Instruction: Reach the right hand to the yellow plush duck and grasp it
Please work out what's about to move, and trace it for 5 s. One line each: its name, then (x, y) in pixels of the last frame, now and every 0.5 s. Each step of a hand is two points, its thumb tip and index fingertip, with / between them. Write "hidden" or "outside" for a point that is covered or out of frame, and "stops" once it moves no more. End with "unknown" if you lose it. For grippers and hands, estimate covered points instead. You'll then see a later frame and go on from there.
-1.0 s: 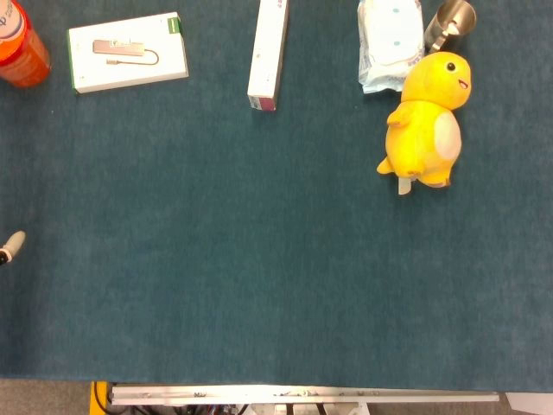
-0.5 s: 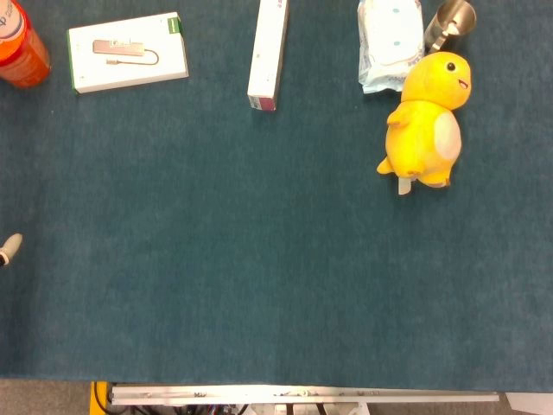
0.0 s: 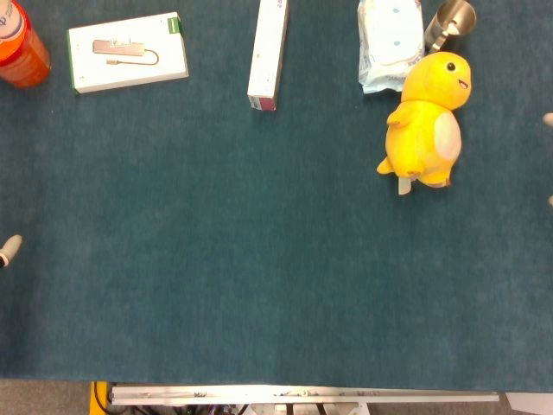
yellow plush duck: (427, 121) (427, 121) (427, 121) (427, 121) (426, 121) (421, 119) (415, 118) (415, 119) (416, 121) (423, 122) (425, 122)
right robot hand: (550, 201)/(545, 118) (464, 200)/(461, 109) (412, 200)/(401, 110) (398, 199)/(382, 114) (394, 199)/(375, 119) (380, 193)/(361, 114) (367, 185)/(347, 108) (367, 186)/(346, 109) (360, 196)/(337, 119) (363, 201)/(338, 124) (380, 196)/(357, 117)

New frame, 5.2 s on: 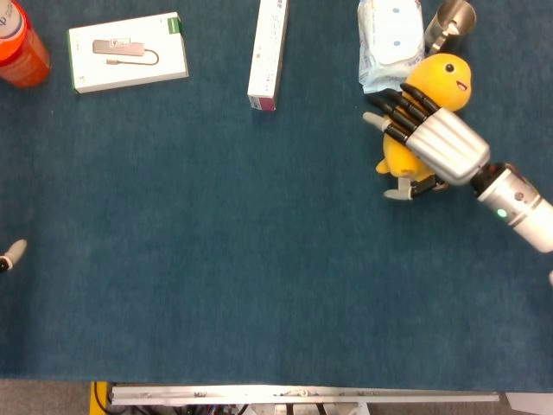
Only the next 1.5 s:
yellow plush duck: (426, 122) (416, 122) (414, 121) (429, 121)
right robot hand: (386, 194)/(365, 115) (363, 198)/(339, 122) (350, 214)/(320, 138) (364, 214)/(331, 135)

